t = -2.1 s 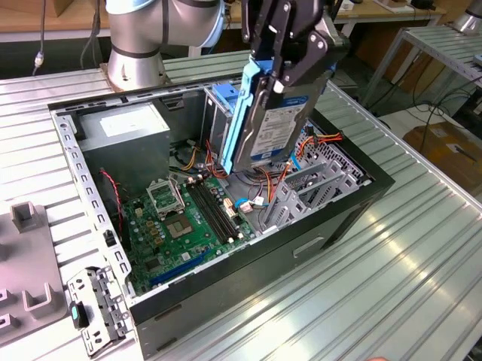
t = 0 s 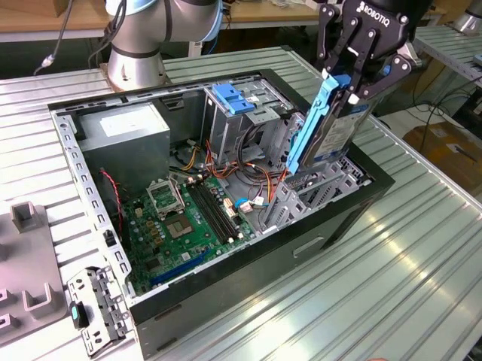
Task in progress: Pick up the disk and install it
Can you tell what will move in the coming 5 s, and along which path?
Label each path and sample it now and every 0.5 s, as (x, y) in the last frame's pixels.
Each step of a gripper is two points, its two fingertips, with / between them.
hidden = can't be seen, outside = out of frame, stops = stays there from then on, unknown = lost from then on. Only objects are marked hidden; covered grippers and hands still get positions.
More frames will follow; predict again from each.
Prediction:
hard disk in blue caddy: (334, 120) (335, 124) (336, 129) (334, 133) (333, 136) (333, 138) (332, 139) (331, 140) (330, 142) stops
gripper: (327, 100)/(341, 113) (328, 104)/(342, 117) (328, 109)/(342, 122) (326, 114)/(340, 127) (325, 117)/(339, 130) (324, 118)/(338, 131) stops

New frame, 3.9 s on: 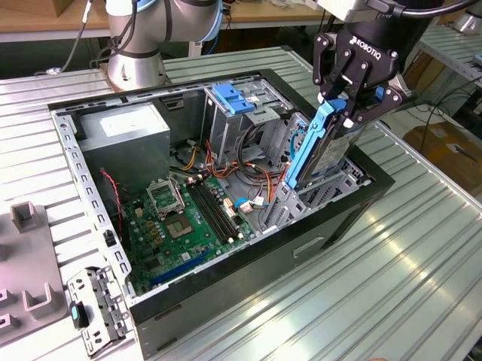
hard disk in blue caddy: (331, 141) (330, 142) (330, 144) (329, 145) (328, 146) (328, 146) (321, 160) (303, 196) stops
gripper: (323, 121)/(336, 134) (323, 121)/(336, 134) (323, 121)/(336, 134) (320, 126)/(333, 139) (320, 126)/(333, 139) (320, 126)/(333, 139) (320, 126)/(333, 139) (316, 124)/(336, 144) (313, 132)/(331, 151) (315, 144)/(322, 151) (315, 153)/(316, 153)

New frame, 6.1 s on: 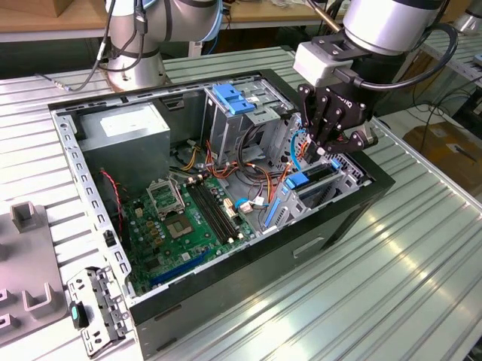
gripper: (313, 158)/(313, 158) (313, 158)/(313, 158) (313, 158)/(313, 158) (315, 157)/(315, 157) (321, 155)/(322, 155) (324, 151)/(324, 151) (328, 149)/(329, 149) (339, 144)/(340, 145) (345, 141)/(345, 141) stops

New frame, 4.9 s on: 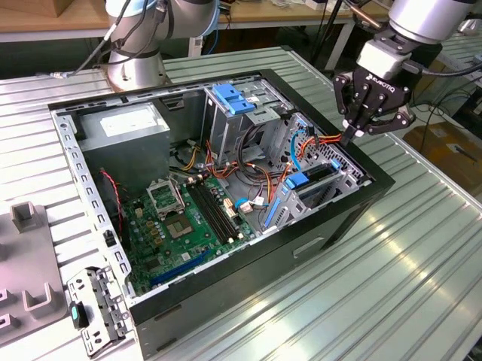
gripper: (347, 140)/(347, 140) (349, 139)/(350, 139) (349, 133)/(349, 133) (346, 131)/(346, 131) (343, 132)/(347, 134) (340, 130)/(352, 136) (339, 129)/(354, 136) (338, 132)/(353, 137) (337, 134)/(352, 138) (342, 134)/(346, 136) (344, 131)/(348, 132)

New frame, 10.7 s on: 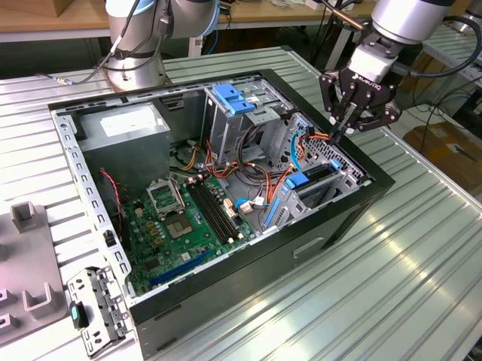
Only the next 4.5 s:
black power connector with colored wires: (332, 139) (332, 139) (331, 140) (328, 141) (326, 145) (324, 150) (322, 155) (320, 159) stops
gripper: (334, 135)/(338, 137) (334, 135)/(338, 137) (334, 135)/(337, 138) (331, 137)/(335, 139) (330, 138)/(334, 141) (329, 139)/(332, 142) (323, 154)/(326, 157) (324, 157)/(327, 160) stops

